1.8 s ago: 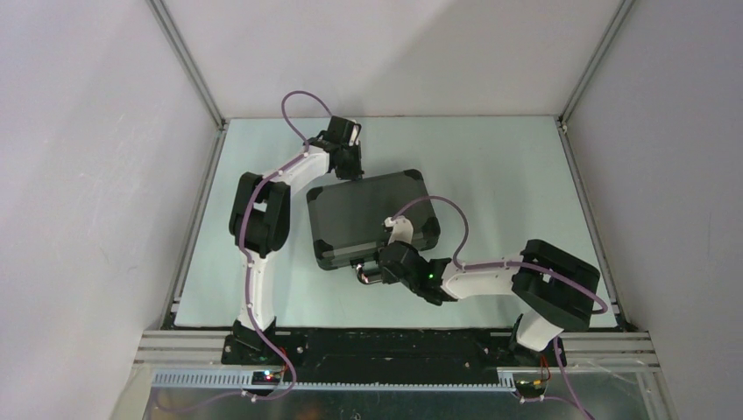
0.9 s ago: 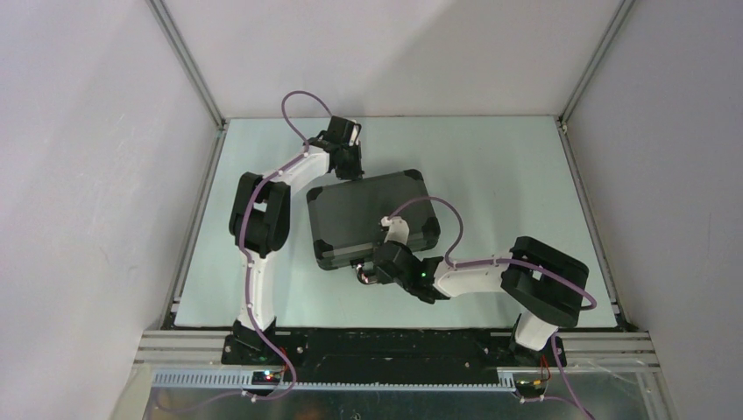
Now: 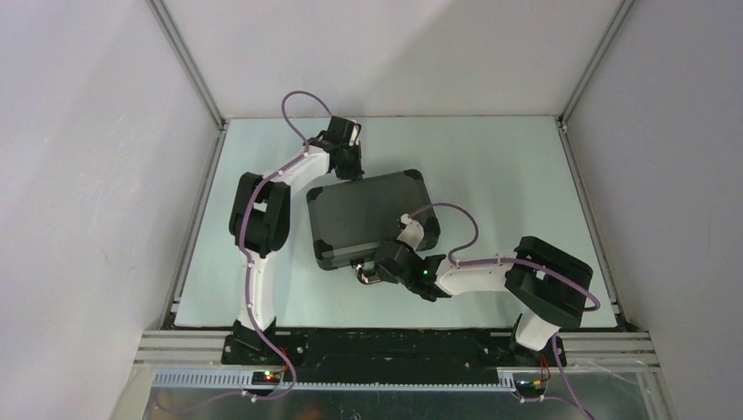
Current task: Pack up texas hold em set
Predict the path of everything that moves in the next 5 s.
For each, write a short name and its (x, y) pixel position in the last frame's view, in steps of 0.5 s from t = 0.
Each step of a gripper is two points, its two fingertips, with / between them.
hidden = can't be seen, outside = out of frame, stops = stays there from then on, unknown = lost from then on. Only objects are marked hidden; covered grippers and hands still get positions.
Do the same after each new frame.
robot's left gripper: (362, 178)/(362, 178) (362, 177)/(362, 177) (364, 172)/(364, 172) (365, 171)/(365, 171) (367, 165)/(367, 165) (367, 165)/(367, 165) (363, 165)/(363, 165) (337, 171)/(337, 171) (334, 173)/(334, 173) (337, 181)/(337, 181) (366, 192)/(366, 192)
robot's right gripper: (379, 266)/(379, 266) (378, 266)/(378, 266) (383, 260)/(383, 260) (381, 257)/(381, 257) (378, 250)/(378, 250) (382, 252)/(382, 252) (404, 246)/(404, 246) (426, 238)/(426, 238) (423, 239)/(423, 239) stops

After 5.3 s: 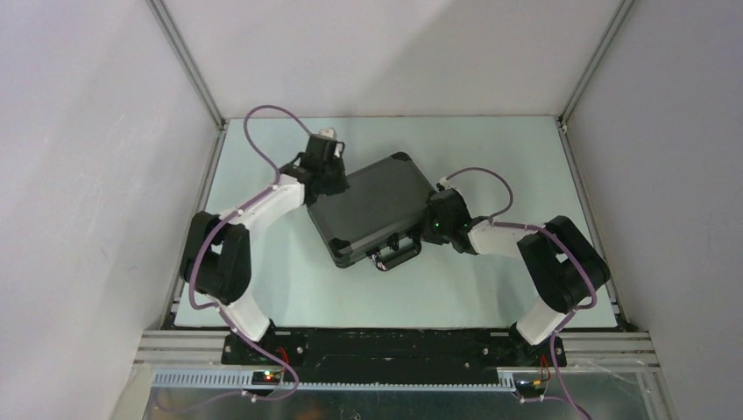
dark gray poker case: (374, 210) (374, 210) (376, 211) (384, 216) (386, 222) (390, 230) stops
robot's left gripper: (347, 187)/(347, 187) (304, 197)/(304, 197) (317, 195)/(317, 195) (329, 212)/(329, 212) (334, 237)/(334, 237) (328, 212)/(328, 212) (374, 190)/(374, 190) (397, 221)/(397, 221) (410, 226)/(410, 226) stops
robot's right gripper: (418, 234)/(418, 234) (421, 233)/(421, 233) (421, 233)/(421, 233) (433, 224)/(433, 224) (438, 212)/(438, 212) (443, 210)/(443, 210) (456, 226)/(456, 226) (463, 244)/(463, 244) (455, 245)/(455, 245) (449, 240)/(449, 240) (441, 237)/(441, 237)

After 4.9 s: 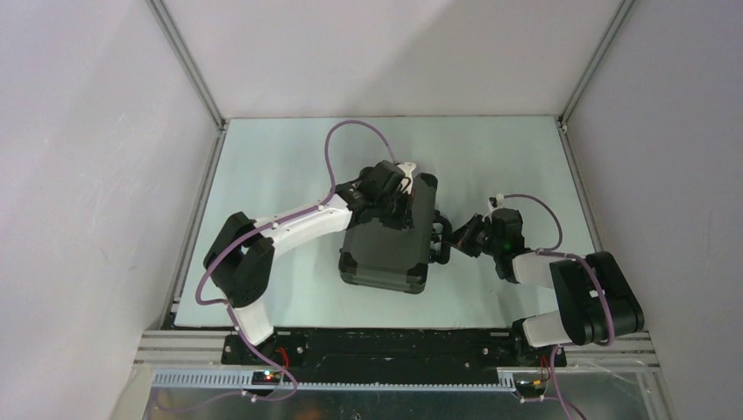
robot's right gripper: (443, 237)/(443, 237) (435, 234)/(435, 234) (436, 232)/(436, 232) (433, 229)/(433, 229) (444, 220)/(444, 220) (450, 234)/(450, 234) (442, 234)/(442, 234) (438, 232)/(438, 232) (437, 233)/(437, 233) (435, 232)/(435, 232) (432, 229)/(432, 229)

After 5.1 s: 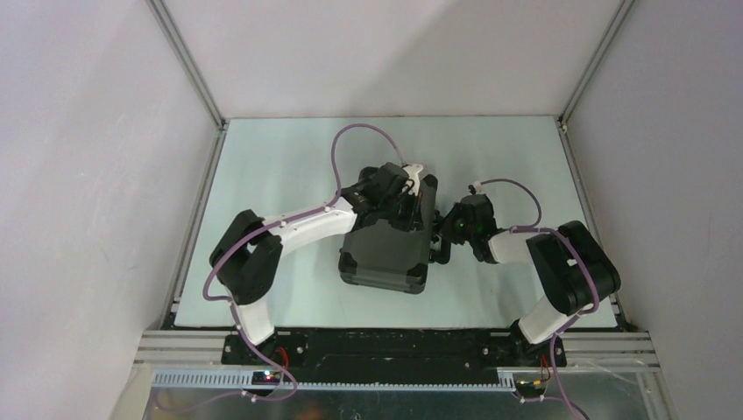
robot's left gripper: (424, 230)/(424, 230) (425, 230)/(425, 230) (423, 230)/(423, 230) (402, 219)/(402, 219) (347, 209)/(347, 209) (347, 219)/(347, 219) (349, 222)/(349, 222) (350, 222)/(350, 222) (348, 223)/(348, 223) (339, 224)/(339, 224) (338, 224)/(338, 224)
robot's right gripper: (431, 229)/(431, 229) (435, 228)/(435, 228) (445, 236)/(445, 236) (440, 241)/(440, 241) (443, 237)/(443, 237) (439, 239)/(439, 239) (437, 240)/(437, 240) (433, 242)/(433, 242) (431, 240)/(431, 240) (422, 227)/(422, 227) (426, 227)/(426, 227)

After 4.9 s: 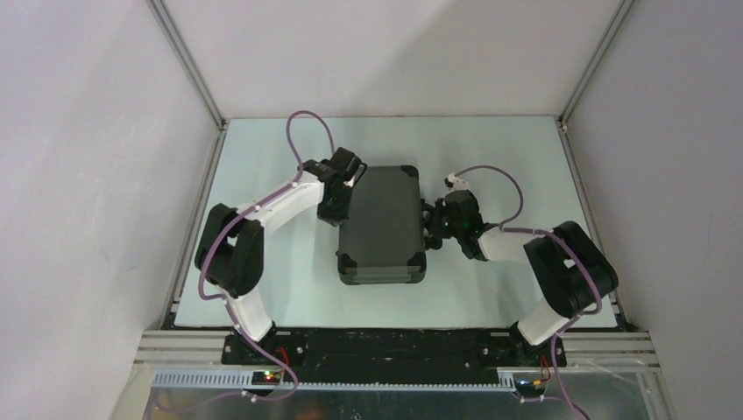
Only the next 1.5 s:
robot's left gripper: (338, 224)/(338, 224) (342, 208)/(342, 208) (302, 207)/(325, 205) (265, 245)/(294, 234)
robot's right gripper: (425, 224)/(425, 224) (446, 220)/(446, 220) (456, 225)/(476, 231) (467, 242)/(493, 252)

